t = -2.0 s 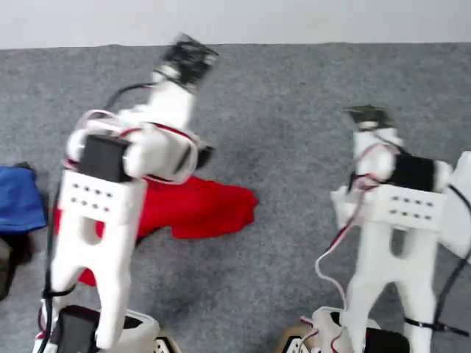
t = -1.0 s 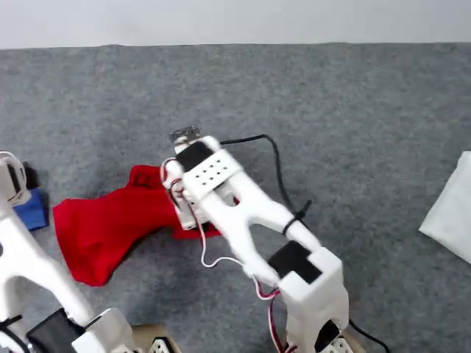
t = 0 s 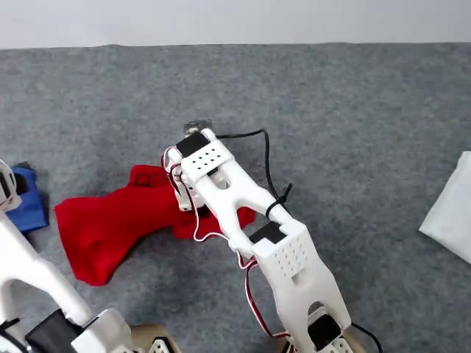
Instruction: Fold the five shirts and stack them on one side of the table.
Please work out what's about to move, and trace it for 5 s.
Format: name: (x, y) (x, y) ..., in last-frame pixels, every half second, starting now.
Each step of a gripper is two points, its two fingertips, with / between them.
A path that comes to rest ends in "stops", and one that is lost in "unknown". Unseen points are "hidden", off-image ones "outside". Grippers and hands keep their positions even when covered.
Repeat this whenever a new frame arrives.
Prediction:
red shirt: (145, 214) (149, 213) (154, 211) (164, 206) (164, 191) (165, 177) (171, 159) (196, 129) (209, 118) (236, 162) (183, 223)
left gripper: (27, 185)/(21, 186) (42, 178)/(36, 179) (66, 174)/(58, 175) (109, 175)/(96, 175) (101, 159)/(90, 159) (92, 143)/(84, 142) (83, 126)/(77, 123) (73, 99)/(67, 96) (61, 89)/(53, 85) (52, 133)/(42, 131) (81, 157)/(73, 154)
right gripper: (204, 215)/(210, 211) (226, 189)/(233, 186) (255, 166)/(261, 164) (296, 157)/(303, 155) (298, 148)/(305, 145) (300, 138)/(306, 136) (310, 120)/(317, 117) (353, 63)/(362, 61) (406, 42)/(416, 39) (452, 78)/(462, 76) (421, 89)/(432, 88)

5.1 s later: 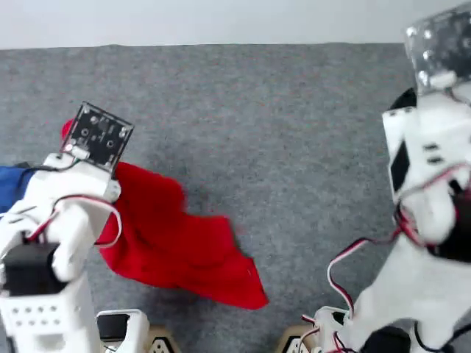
red shirt: (168, 235) (169, 254) (173, 263) (166, 265) (164, 265) (162, 266) (160, 267) (160, 265) (175, 256) (184, 251) (184, 252)
left gripper: (88, 160)/(82, 157) (107, 206)/(100, 203) (87, 256)/(80, 253) (65, 284)/(57, 282) (58, 282)/(50, 281) (51, 280)/(43, 280) (44, 279)/(35, 279) (44, 279)/(35, 279) (78, 245)/(67, 245) (114, 222)/(97, 221) (123, 216)/(95, 212)
right gripper: (411, 90)/(422, 88) (361, 154)/(369, 152) (281, 193)/(290, 190) (236, 201)/(249, 196) (222, 211)/(237, 204) (207, 222)/(226, 212) (193, 232)/(215, 220) (205, 225)/(211, 221) (239, 190)/(245, 187) (261, 176)/(267, 173) (262, 179)/(268, 176)

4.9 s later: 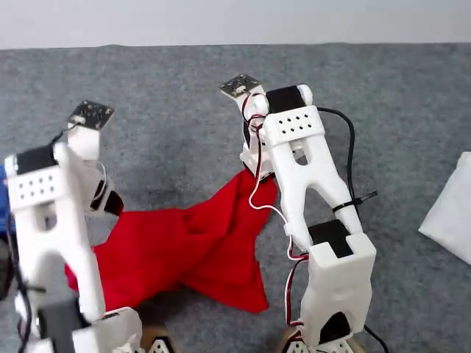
red shirt: (184, 252) (184, 252) (184, 253) (184, 252) (184, 249) (187, 231) (210, 179) (218, 148) (213, 160) (208, 168) (228, 176)
left gripper: (121, 213)/(93, 210) (135, 225)/(99, 220) (141, 234)/(111, 228) (134, 226)/(117, 223) (126, 214)/(120, 213) (117, 177)/(111, 176) (94, 109)/(86, 107) (56, 58)/(43, 56) (12, 63)/(6, 61) (26, 49)/(14, 49) (105, 67)/(95, 66)
right gripper: (262, 179)/(268, 176) (262, 181)/(268, 178) (262, 181)/(268, 178) (262, 181)/(268, 178) (262, 178)/(268, 175) (272, 159)/(278, 156) (340, 108)/(349, 105) (387, 94)/(398, 92) (428, 128)/(445, 128) (413, 122)/(426, 120) (371, 107)/(379, 104)

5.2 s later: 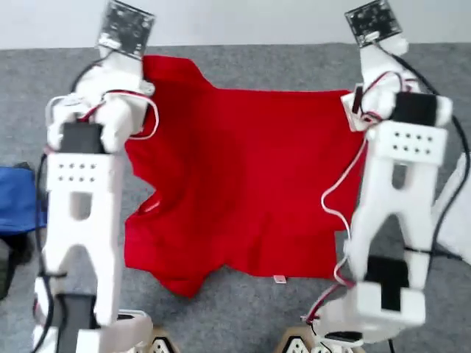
red shirt: (239, 180) (239, 160) (250, 131) (252, 138) (243, 171) (247, 184) (247, 188) (247, 189) (247, 192) stops
left gripper: (141, 79)/(135, 76) (156, 56)/(149, 54) (166, 15)/(159, 12) (172, 29)/(165, 26) (163, 105)/(158, 102) (158, 144)/(152, 141) (153, 186)/(147, 183) (157, 204)/(150, 201) (163, 208)/(143, 201) (171, 185)/(156, 180) (182, 219)/(172, 215)
right gripper: (353, 101)/(360, 99) (349, 82)/(355, 79) (366, 51)/(372, 49) (372, 70)/(379, 68) (358, 142)/(364, 140) (355, 170)/(361, 170) (349, 204)/(355, 204) (349, 210)/(356, 211) (350, 204)/(369, 207) (352, 200)/(369, 202) (353, 201)/(369, 203)

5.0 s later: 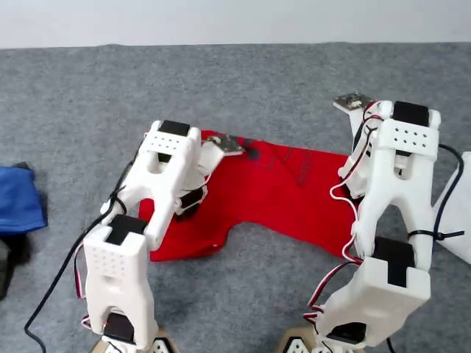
left gripper: (182, 219)/(172, 215) (170, 204)/(162, 201) (159, 192)/(152, 189) (147, 194)/(140, 191) (135, 195)/(128, 193) stops
right gripper: (353, 201)/(369, 203) (352, 198)/(369, 200) (351, 193)/(367, 195) (346, 177)/(364, 180) (341, 162)/(361, 165) (341, 162)/(361, 165) (339, 171)/(358, 174) (334, 174)/(353, 177) (335, 171)/(354, 174) (335, 171)/(354, 174) (333, 178)/(349, 180)

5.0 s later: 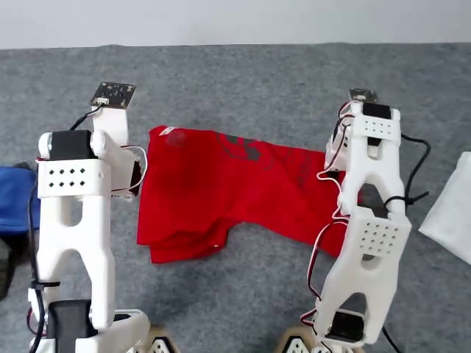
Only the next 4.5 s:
left gripper: (135, 195)/(128, 193) (135, 195)/(128, 193) (136, 200)/(130, 199) (136, 201)/(130, 199) (136, 199)/(130, 197) (136, 189)/(130, 188) (141, 193)/(134, 191) (119, 182)/(113, 180) outside outside
right gripper: (333, 178)/(349, 180) (342, 179)/(348, 179) (349, 171)/(355, 172) (355, 161)/(361, 162) (355, 160)/(362, 161) (343, 160)/(357, 162) (334, 167)/(348, 168) (302, 164)/(315, 163) (220, 204)/(230, 197) (193, 240)/(201, 231)

